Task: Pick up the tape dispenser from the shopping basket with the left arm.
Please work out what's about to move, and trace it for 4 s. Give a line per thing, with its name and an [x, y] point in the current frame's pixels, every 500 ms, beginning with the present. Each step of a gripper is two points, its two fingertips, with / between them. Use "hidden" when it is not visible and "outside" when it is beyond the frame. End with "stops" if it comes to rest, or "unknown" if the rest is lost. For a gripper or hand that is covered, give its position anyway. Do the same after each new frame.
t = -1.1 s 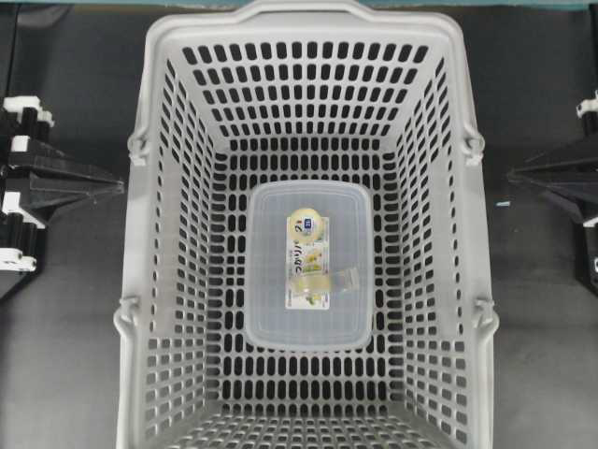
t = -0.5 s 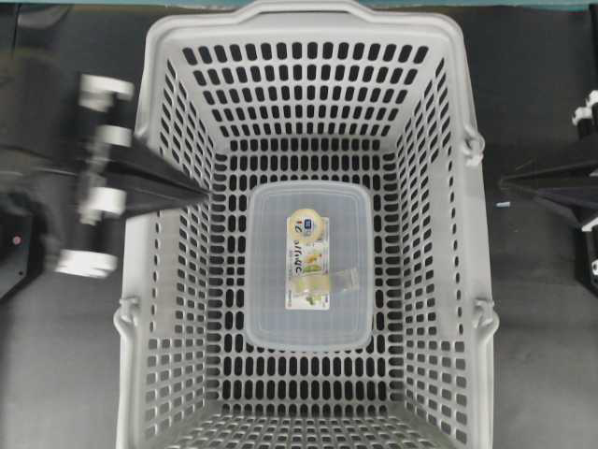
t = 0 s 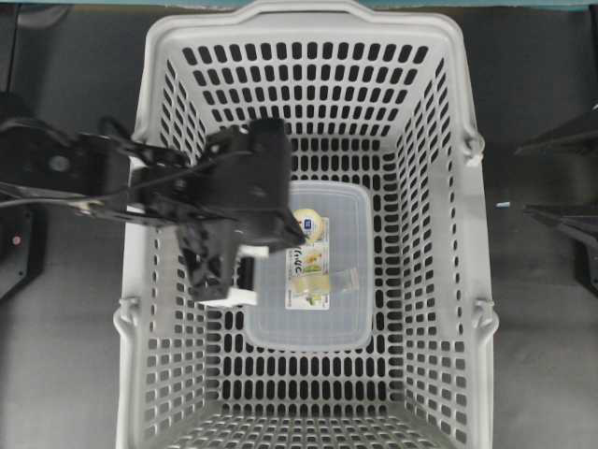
clear tape dispenser with yellowish tape: [324, 283] [324, 283] [324, 283] [328, 258] stops
left gripper: [305, 235]/[303, 241] [314, 242]/[315, 305] [315, 258]/[316, 301] [313, 244]/[312, 269] [311, 239]/[309, 263] stops
right gripper: [515, 151]/[521, 210] [528, 150]/[536, 209] [528, 152]/[536, 210] [539, 148]/[547, 209] [541, 148]/[549, 208] [541, 148]/[549, 208] [540, 148]/[548, 208] stops

